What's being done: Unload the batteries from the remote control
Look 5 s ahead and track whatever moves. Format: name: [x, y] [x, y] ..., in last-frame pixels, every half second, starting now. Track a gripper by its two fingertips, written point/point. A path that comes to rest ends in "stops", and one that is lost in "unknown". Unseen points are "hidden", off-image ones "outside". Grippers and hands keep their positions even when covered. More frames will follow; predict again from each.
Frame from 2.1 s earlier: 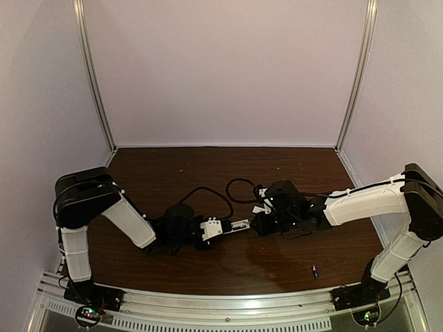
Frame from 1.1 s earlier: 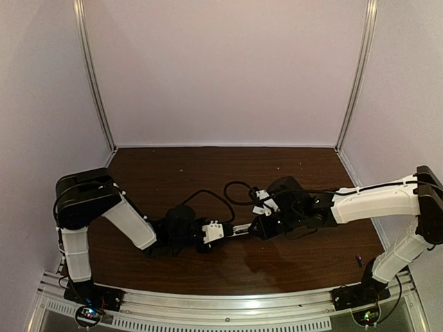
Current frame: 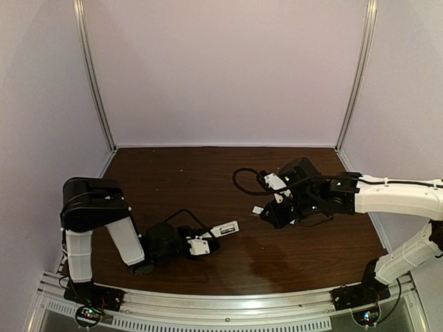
white remote control: [215, 232] [214, 235] [217, 236] [220, 236] stops
clear-handled screwdriver: [265, 215] [265, 215] [262, 222] [259, 228] [255, 231] [252, 229] [252, 225] stops
purple battery: [228, 230] [226, 233] [230, 234] [234, 235] [235, 236] [235, 237] [236, 238] [236, 238] [236, 238] [241, 243] [254, 260]
left gripper: [213, 229]/[218, 240] [210, 232]/[217, 243] [216, 232]/[221, 242] [221, 232]/[225, 242] [224, 232]/[227, 242] stops
right gripper: [260, 213]/[260, 218] [260, 213]/[260, 218] [257, 220]/[257, 225] [253, 227]/[253, 232] [249, 230]/[250, 235] [247, 229]/[248, 235] [246, 225]/[248, 230] [245, 223]/[248, 228] stops

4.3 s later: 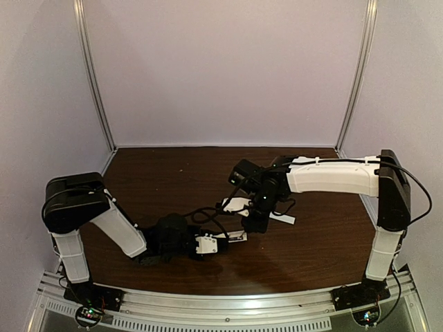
white remote control: [224, 238] [223, 238] [223, 237] [220, 232] [214, 219] [207, 206] [193, 200] [177, 203] [170, 209] stops
clear-handled screwdriver: [250, 225] [249, 224] [249, 223] [252, 218] [263, 206] [274, 194] [280, 192] [282, 196] [282, 196] [281, 197] [275, 212]
purple battery: [236, 238] [250, 254] [264, 271] [272, 280] [271, 279] [270, 278] [266, 273] [261, 267] stops
left gripper: [225, 232]/[228, 243] [225, 232]/[228, 243] [225, 232]/[228, 243] [222, 228]/[226, 238] [213, 215]/[218, 224] [204, 203]/[211, 210] [188, 199]/[197, 204] [171, 203]/[182, 207] [165, 208]/[176, 211] [161, 211]/[175, 214] [170, 218]/[189, 230]
right gripper: [244, 225]/[246, 231] [243, 224]/[246, 230] [243, 223]/[245, 229] [246, 218]/[248, 223] [256, 204]/[257, 209] [266, 191]/[265, 196] [272, 188]/[271, 193] [275, 191]/[273, 196] [276, 192]/[274, 196] [275, 193]/[273, 197] [270, 209]/[268, 214]

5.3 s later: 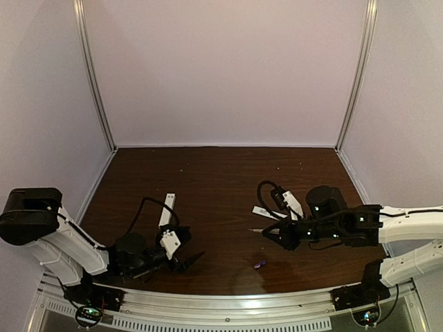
clear-handled screwdriver: [268, 232] [253, 262] [235, 277] [230, 281] [227, 276] [233, 247] [221, 211] [219, 214] [217, 212] [219, 219] [219, 219]
left gripper: [189, 229]/[205, 252] [215, 254]/[221, 280] [225, 269]/[229, 281] [229, 277]/[230, 283] [228, 273]/[230, 278] [228, 247]/[231, 251] [215, 217]/[219, 220] [214, 218]/[219, 221] [213, 217]/[219, 220] [204, 218]/[217, 223] [183, 210]/[206, 213]
right gripper: [264, 230]/[262, 234] [250, 260]/[249, 265] [235, 273]/[235, 279] [230, 277]/[231, 283] [230, 264]/[244, 279] [255, 235]/[270, 258] [271, 226]/[281, 251] [269, 230]/[278, 255] [270, 230]/[279, 255] [273, 229]/[283, 255] [278, 223]/[288, 250]

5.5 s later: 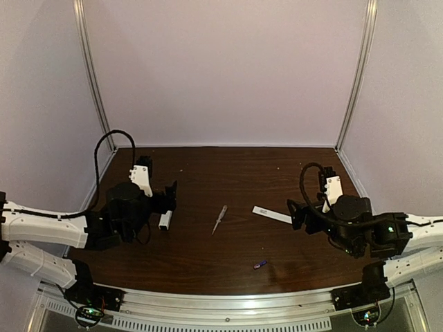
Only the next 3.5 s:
left gripper: [150, 181]/[176, 181] [119, 167]/[144, 165] [91, 170]/[113, 169] [90, 179]/[112, 177] [98, 180]/[119, 179] [102, 180]/[123, 179] stops
right gripper: [288, 200]/[294, 228] [298, 175]/[300, 199] [317, 167]/[315, 185] [325, 168]/[322, 184] [326, 175]/[324, 192] [329, 174]/[327, 193] stops

